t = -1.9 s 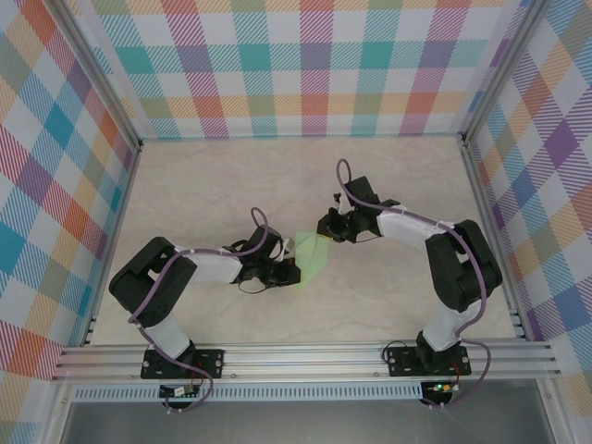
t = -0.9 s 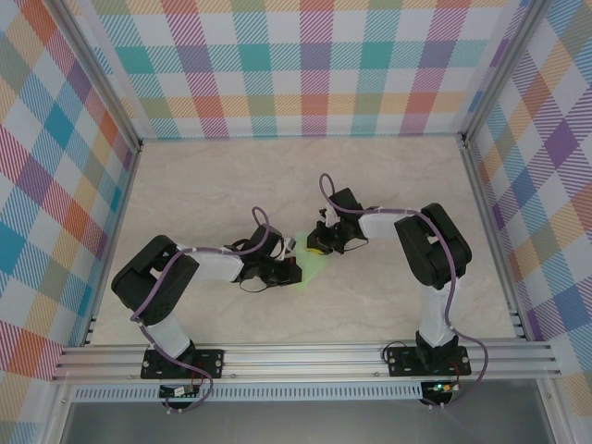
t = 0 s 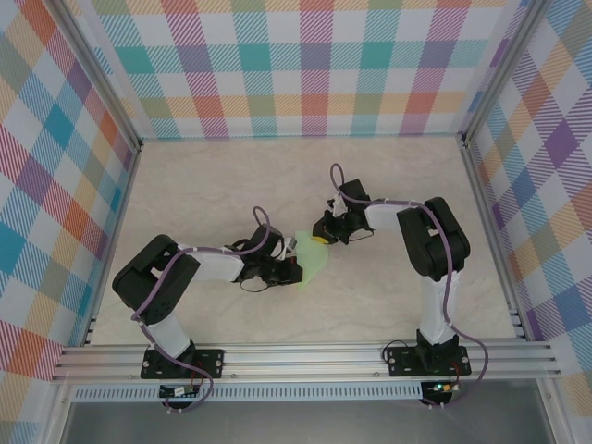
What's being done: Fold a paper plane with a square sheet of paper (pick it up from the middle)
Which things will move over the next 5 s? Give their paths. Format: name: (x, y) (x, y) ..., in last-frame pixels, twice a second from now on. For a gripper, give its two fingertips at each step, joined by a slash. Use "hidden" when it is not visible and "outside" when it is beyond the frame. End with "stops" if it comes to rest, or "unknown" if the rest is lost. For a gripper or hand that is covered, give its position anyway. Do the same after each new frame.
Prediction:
robot's right gripper: (313, 237)/(314, 237) (315, 233)/(316, 234) (318, 228)/(319, 229) (333, 214)/(334, 215) (305, 239)/(306, 239) (306, 253)/(306, 253) (317, 227)/(317, 227) (316, 231)/(316, 231) (319, 226)/(319, 226) (304, 245)/(304, 245) (305, 257)/(305, 257)

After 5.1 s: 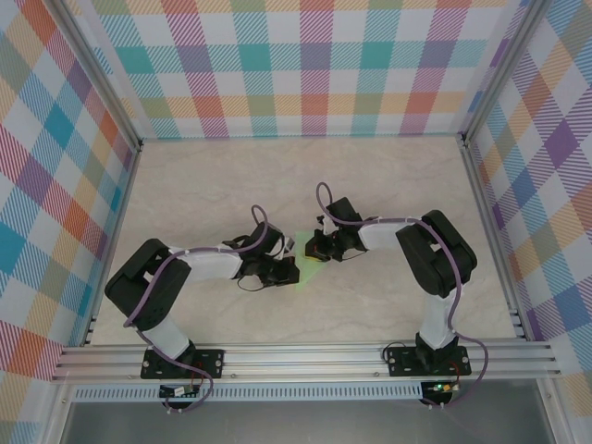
robot's left gripper: (299, 281)/(299, 281) (305, 270)/(306, 270) (298, 282)/(300, 282) (293, 291)/(295, 290) (302, 280)/(304, 280) (295, 292)/(297, 291) (287, 276)/(289, 275) (294, 257)/(296, 257) stops
robot's right gripper: (305, 257)/(305, 257) (305, 256)/(305, 256) (305, 257)/(305, 257) (304, 257)/(304, 257) (304, 257)/(304, 257) (304, 257)/(304, 257) (311, 247)/(316, 250) (323, 254)/(332, 259) (320, 257)/(328, 262) (316, 255)/(323, 259) (311, 253)/(318, 258)

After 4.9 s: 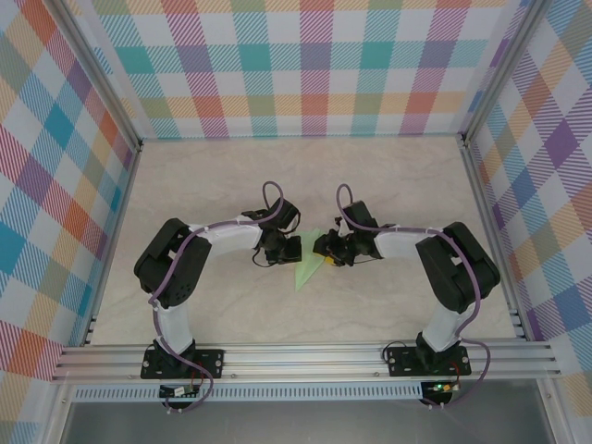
light green paper: (310, 255) (312, 251) (313, 248) (323, 242) (343, 250) (350, 253) (346, 256) (324, 260) (317, 260) stops
robot's left gripper: (295, 260)/(297, 260) (296, 260)/(297, 260) (296, 259)/(298, 259) (270, 244)/(276, 242) (250, 247)/(259, 244) (228, 245)/(251, 238) (204, 253)/(234, 243) (203, 256)/(234, 246) (212, 262)/(243, 252) (245, 263)/(272, 256) (261, 264)/(287, 256)
robot's right gripper: (313, 253)/(320, 258) (308, 252)/(313, 256) (308, 253)/(308, 253) (322, 239)/(322, 239) (340, 247)/(340, 247) (346, 245)/(346, 245) (346, 249)/(346, 249) (321, 257)/(324, 256) (297, 250)/(317, 247) (320, 260)/(321, 260) (315, 261)/(315, 262)

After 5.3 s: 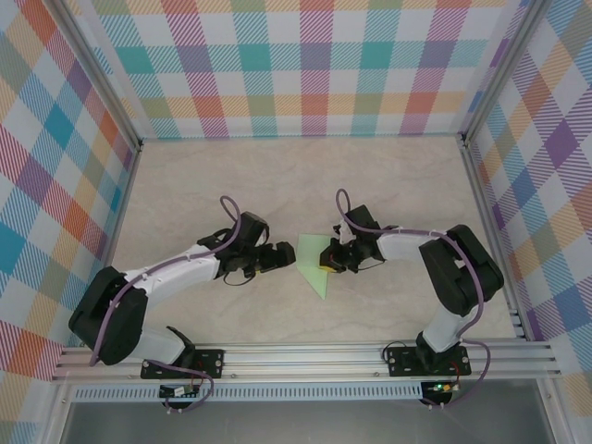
robot's left gripper: (266, 266)/(291, 258) (278, 266)/(300, 258) (292, 269)/(307, 262) (298, 267)/(310, 260) (306, 260)/(313, 255) (308, 260)/(308, 259) stops
robot's right gripper: (319, 265)/(320, 266) (321, 269)/(322, 270) (322, 269)/(322, 270) (322, 269)/(322, 269) (322, 269)/(322, 269) (326, 259)/(331, 261) (317, 283)/(327, 279) (313, 290)/(324, 282) (313, 289)/(323, 281) (314, 289)/(322, 283) (318, 284)/(320, 283)

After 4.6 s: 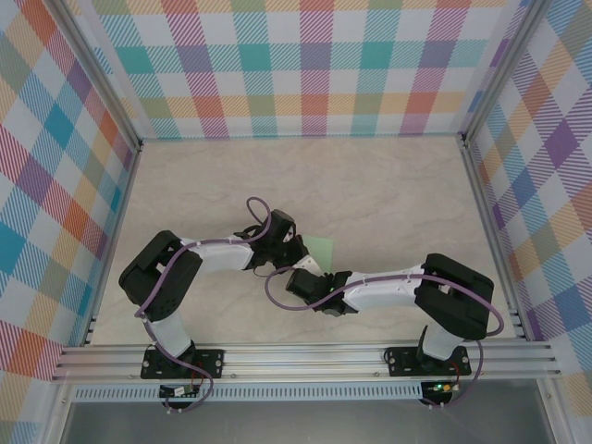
robot's left gripper: (309, 259)/(309, 259) (307, 259)/(307, 258) (291, 258)/(302, 251) (265, 249)/(281, 239) (268, 254)/(281, 244) (277, 256)/(288, 248) (305, 259)/(313, 252) (309, 259)/(317, 252) (310, 257)/(318, 251) (310, 252)/(320, 244) (315, 253)/(325, 245)

